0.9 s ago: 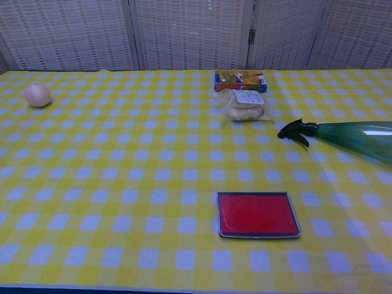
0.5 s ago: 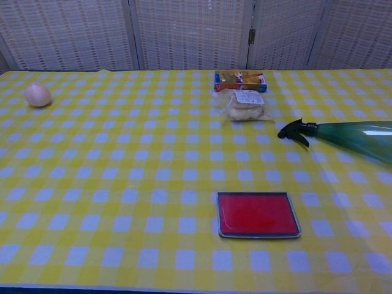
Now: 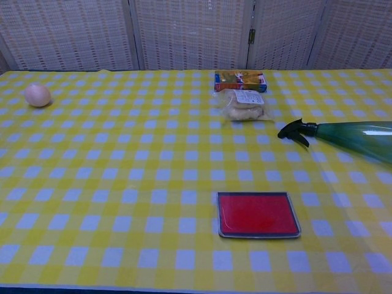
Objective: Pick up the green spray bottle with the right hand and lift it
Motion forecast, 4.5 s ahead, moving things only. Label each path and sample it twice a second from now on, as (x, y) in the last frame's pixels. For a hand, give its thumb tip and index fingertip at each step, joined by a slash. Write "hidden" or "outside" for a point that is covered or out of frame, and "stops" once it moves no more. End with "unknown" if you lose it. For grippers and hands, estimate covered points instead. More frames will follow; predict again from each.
green spray bottle: (358, 138) (358, 138) (358, 138) (357, 136) (348, 117) (325, 92) (306, 91) (320, 100) (333, 99) (338, 98)
right robot hand: outside (366, 145)/(346, 111) (357, 147)/(338, 116) (344, 143)/(330, 118) (324, 115)/(317, 91) (301, 79)/(303, 46) (293, 75)/(301, 41) (315, 86)/(323, 51) (326, 104)/(325, 63) (359, 94)/(354, 64)

